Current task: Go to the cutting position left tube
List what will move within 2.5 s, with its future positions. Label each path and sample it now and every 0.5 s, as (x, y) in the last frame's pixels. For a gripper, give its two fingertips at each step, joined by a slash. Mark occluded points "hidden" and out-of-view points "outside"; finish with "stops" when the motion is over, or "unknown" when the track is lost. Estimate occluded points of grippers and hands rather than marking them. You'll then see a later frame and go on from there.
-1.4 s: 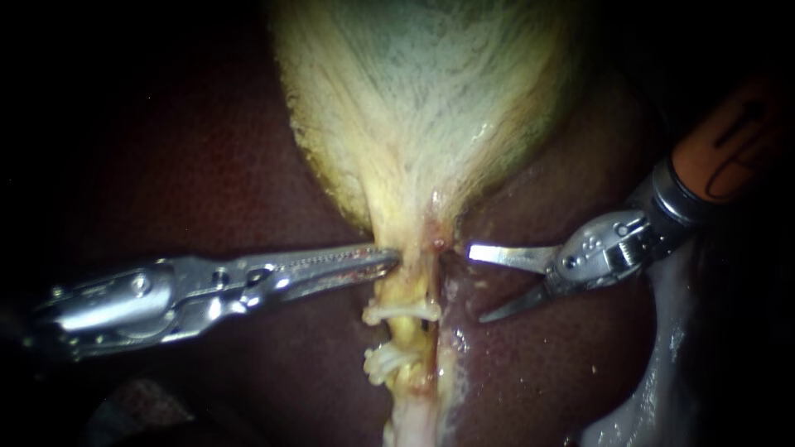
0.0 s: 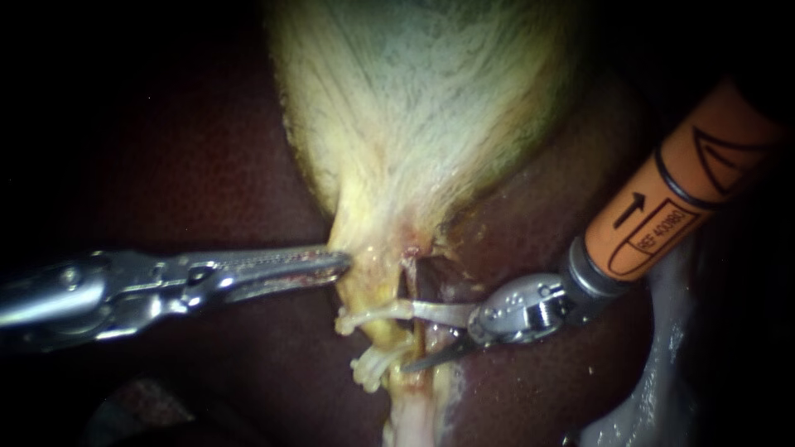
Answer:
right gripper: (393, 307)/(402, 370) (375, 321)/(368, 382) (359, 326)/(340, 387) (351, 320)/(330, 383) stops

